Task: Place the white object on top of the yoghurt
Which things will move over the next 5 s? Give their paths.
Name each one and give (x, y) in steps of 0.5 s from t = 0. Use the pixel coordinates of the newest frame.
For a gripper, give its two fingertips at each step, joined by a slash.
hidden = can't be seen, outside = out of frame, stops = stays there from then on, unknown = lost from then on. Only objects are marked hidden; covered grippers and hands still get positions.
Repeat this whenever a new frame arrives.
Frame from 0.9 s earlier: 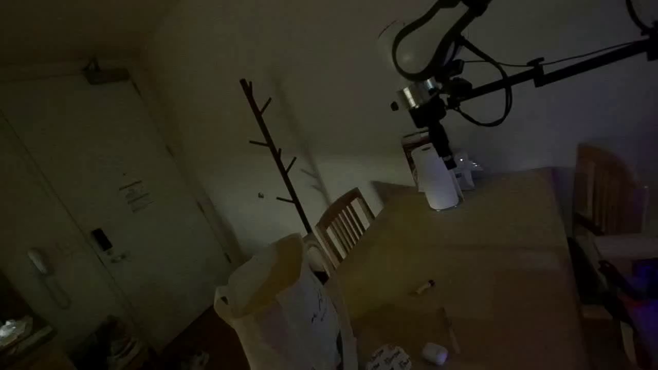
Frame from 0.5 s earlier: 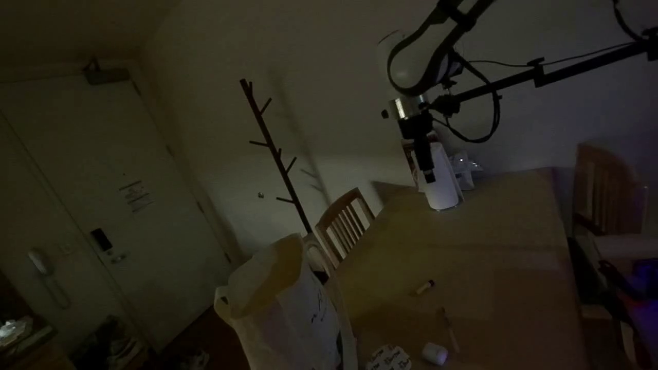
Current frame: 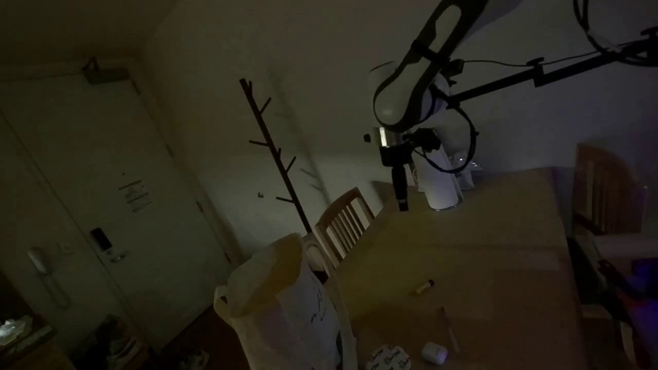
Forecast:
gripper: (404, 195)/(405, 209) (401, 206)/(403, 221) (401, 226)/(400, 240) (399, 241)/(397, 255) (417, 276)/(405, 296) (420, 287)/(408, 310) (421, 309)/(411, 336) (416, 313)/(406, 342) (421, 317)/(411, 347) (435, 320)/(424, 351) (438, 328)/(425, 359)

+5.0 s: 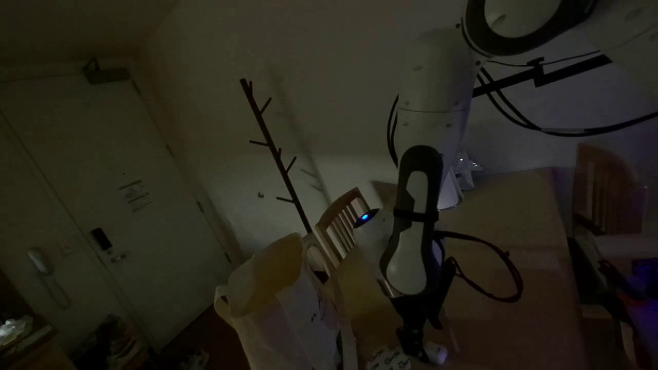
small white bottle: (435, 354) (436, 353) (437, 351) (432, 331) (401, 301) (369, 303) (366, 320) (380, 338) (389, 353) (391, 359) (393, 361)
gripper: (438, 328)/(425, 359) (445, 340)/(436, 361) (444, 345)/(439, 360) (443, 327)/(439, 343) (407, 289)/(407, 305) (367, 288)/(370, 303) (371, 315)/(376, 328) (392, 328)/(401, 339) (386, 340)/(398, 349) (388, 349)/(404, 359) (384, 335)/(405, 354)

